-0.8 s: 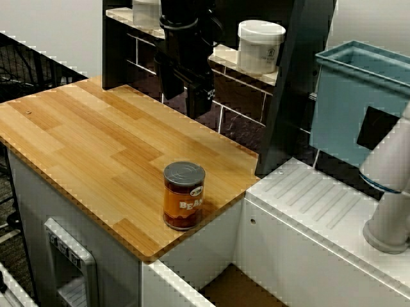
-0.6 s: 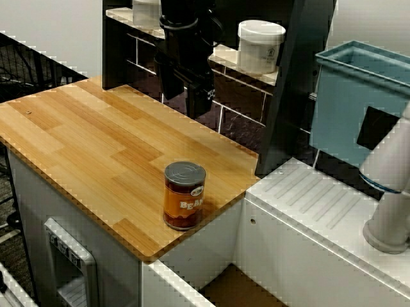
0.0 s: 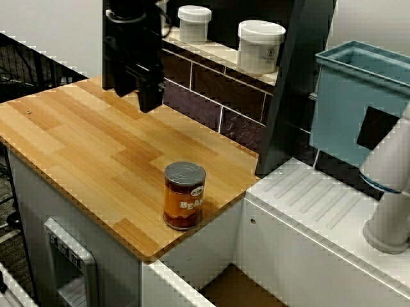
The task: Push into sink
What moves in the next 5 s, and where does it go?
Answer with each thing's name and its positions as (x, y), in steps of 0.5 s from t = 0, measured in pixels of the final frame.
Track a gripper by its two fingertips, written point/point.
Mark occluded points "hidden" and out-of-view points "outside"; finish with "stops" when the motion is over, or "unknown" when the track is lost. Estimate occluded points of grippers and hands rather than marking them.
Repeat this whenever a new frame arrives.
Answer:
orange can of beans: (184, 196) (184, 196) (184, 196) (184, 196) (184, 196) (184, 196) (189, 196) (203, 198) (224, 224) (251, 275) (266, 306)
black robot gripper: (151, 109)/(126, 94) (117, 132)/(94, 114) (104, 151)/(83, 130) (121, 165)/(102, 143) (136, 179)/(120, 156) (146, 191)/(133, 166) (156, 197)/(145, 173) (171, 201)/(162, 178) (186, 209)/(179, 185) (204, 220)/(196, 195) (217, 228)/(207, 202)

